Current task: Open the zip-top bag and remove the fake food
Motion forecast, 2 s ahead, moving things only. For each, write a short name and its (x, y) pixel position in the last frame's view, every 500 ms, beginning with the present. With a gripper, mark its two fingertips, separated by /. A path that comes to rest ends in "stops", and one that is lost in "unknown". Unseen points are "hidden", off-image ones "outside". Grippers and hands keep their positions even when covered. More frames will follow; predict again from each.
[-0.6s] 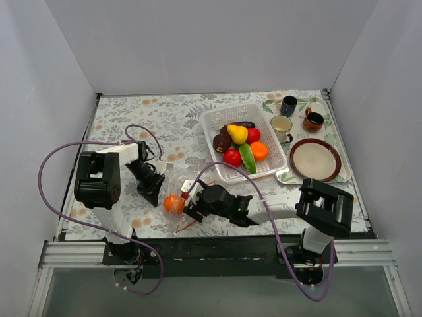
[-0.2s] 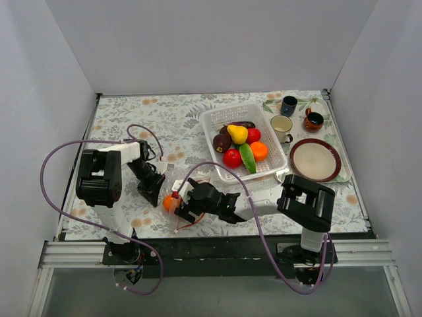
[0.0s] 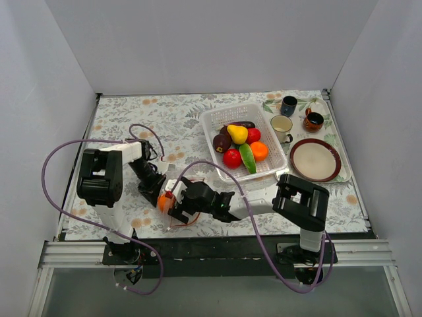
clear zip-top bag with red seal: (178, 199) (177, 199) (175, 199) (177, 186) (183, 166)
orange fake fruit: (167, 203) (174, 204) (182, 206) (199, 175) (221, 128)
robot's left gripper: (156, 206)/(156, 206) (160, 208)/(160, 208) (156, 209)/(156, 209) (138, 198)/(138, 198) (136, 178)/(151, 174)
robot's right gripper: (172, 212)/(180, 191) (163, 221)/(169, 199) (177, 221)/(183, 203) (190, 193)/(199, 175) (211, 124)/(232, 112)

